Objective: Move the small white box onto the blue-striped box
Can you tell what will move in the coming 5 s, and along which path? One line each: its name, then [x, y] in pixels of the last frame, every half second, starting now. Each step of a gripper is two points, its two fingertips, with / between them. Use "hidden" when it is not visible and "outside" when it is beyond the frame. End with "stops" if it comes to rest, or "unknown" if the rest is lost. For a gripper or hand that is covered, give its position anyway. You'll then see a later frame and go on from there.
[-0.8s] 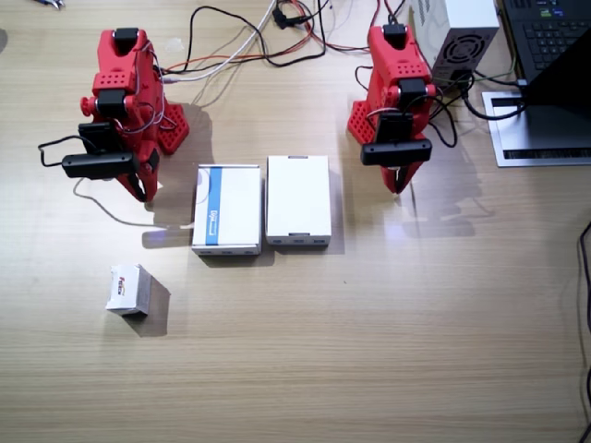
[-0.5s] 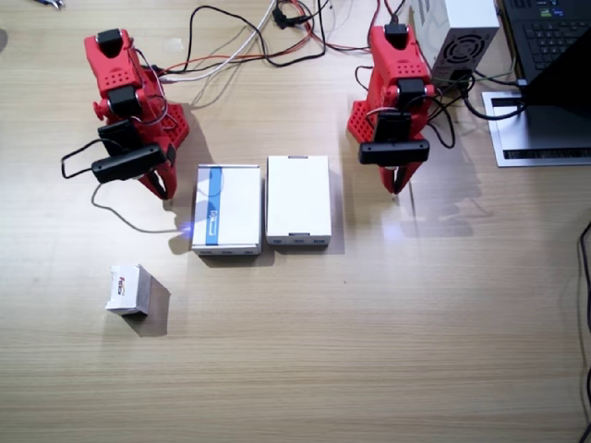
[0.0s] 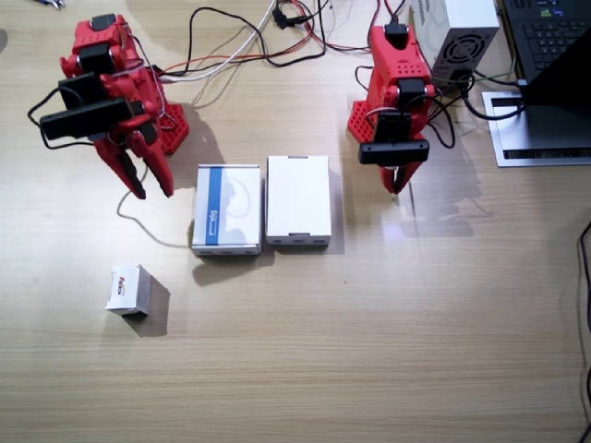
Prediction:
small white box: [129, 290] [129, 290] [129, 291] [138, 270] [241, 190] [286, 171] [306, 171] [306, 171] [304, 174] [285, 186] [281, 188]
robot's left gripper: [396, 196]/[396, 196] [396, 196]/[396, 196] [396, 196]/[396, 196] [396, 196]/[396, 196] [396, 196]/[396, 196] [397, 198]/[397, 198] [393, 163]/[372, 164] [345, 160]/[309, 179] [327, 167]/[293, 200] [295, 177]/[269, 196] [287, 177]/[272, 185]
robot's right gripper: [146, 204]/[170, 201] [91, 273]/[132, 276] [116, 293]/[153, 296] [125, 282]/[142, 284] [237, 186]/[254, 178] [297, 184]/[314, 171] [252, 162]/[281, 145] [102, 191]/[130, 198] [114, 215]/[135, 224] [124, 218]/[146, 225] [127, 219]/[149, 226]

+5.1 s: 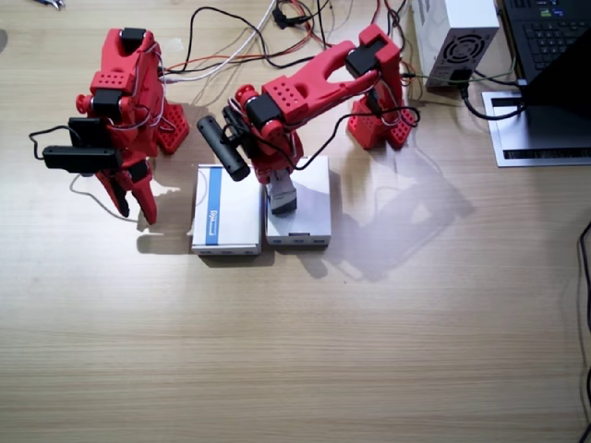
small white box: [281, 188] [245, 186] [241, 186] stops
robot's left gripper: [287, 177]/[271, 184] [255, 183]/[236, 187] [249, 174]/[211, 178] [363, 185]/[358, 186] [407, 216]/[407, 216] [397, 197]/[397, 197] stops
robot's right gripper: [128, 219]/[150, 226] [128, 219]/[149, 225] [128, 218]/[149, 224] [136, 216]/[139, 217] [144, 208]/[144, 208] [135, 206]/[135, 206] stops

